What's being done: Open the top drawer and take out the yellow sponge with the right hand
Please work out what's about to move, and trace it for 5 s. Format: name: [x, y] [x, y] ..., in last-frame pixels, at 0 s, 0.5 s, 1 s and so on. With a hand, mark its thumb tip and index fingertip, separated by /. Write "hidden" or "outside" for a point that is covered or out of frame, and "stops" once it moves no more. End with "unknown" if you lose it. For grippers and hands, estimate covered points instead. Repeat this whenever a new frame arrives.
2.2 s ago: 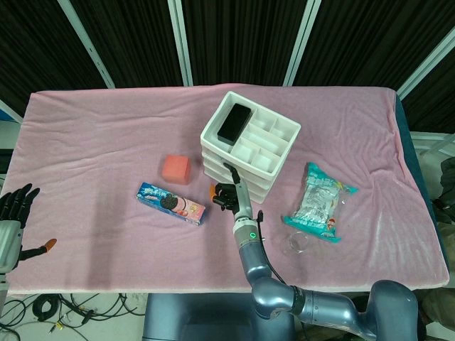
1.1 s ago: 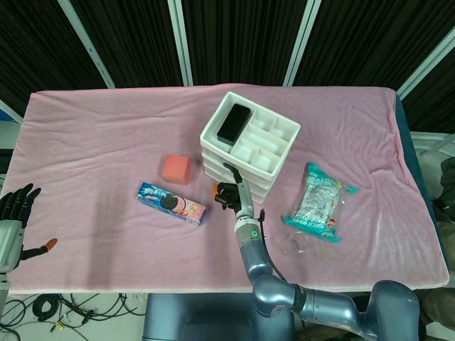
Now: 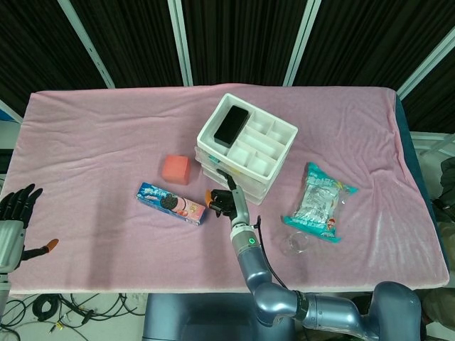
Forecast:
right robot hand: [208, 190]/[217, 170] [202, 203]/[205, 181] [202, 204]/[204, 179] [211, 200]/[210, 173] [218, 198]/[216, 171] [218, 196]/[215, 166] [216, 195]/[211, 164] [210, 198]/[203, 166] [205, 195]/[199, 162] [204, 192]/[199, 158] [207, 190]/[201, 156]

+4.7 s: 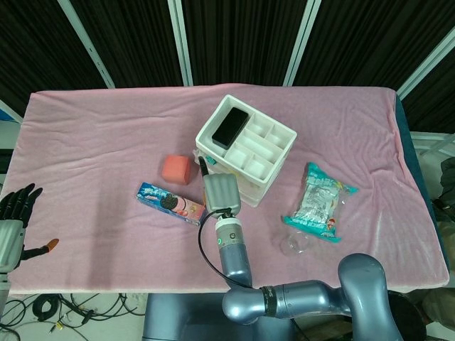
clear plastic drawer: [240, 153] [240, 153] [240, 154] [236, 160] [234, 166] [231, 172] [229, 176] stops
yellow sponge: [233, 170] [233, 170] hidden hidden [230, 183] [227, 189] [225, 193] hidden hidden hidden hidden
right robot hand: [205, 191]/[200, 157] [208, 190]/[203, 156] [208, 190]/[203, 158] [204, 193]/[200, 167] [200, 196]/[197, 174] [198, 201]/[194, 181] [194, 204]/[188, 183] [194, 200]/[185, 172] [199, 195]/[188, 166] [205, 193]/[196, 168] [212, 191]/[203, 171]

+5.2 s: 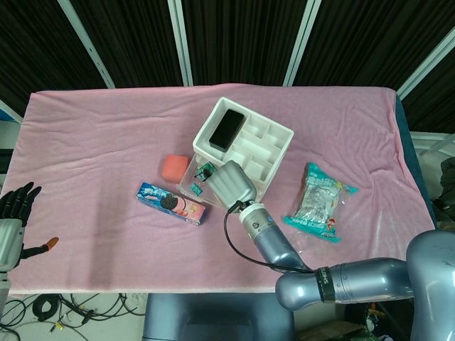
yellow sponge: hidden hidden hidden hidden hidden [242, 176] [312, 168] [350, 184] [340, 203] [323, 209] [302, 222]
right robot hand: [214, 190]/[205, 172] [219, 196]/[211, 179] [220, 199]/[212, 183] [219, 199]/[211, 185] [222, 195]/[214, 178] [245, 185]/[235, 158] [318, 177]/[312, 149] [356, 192]/[352, 165] [345, 209]/[341, 184] [328, 215]/[323, 191] [327, 216]/[317, 179]

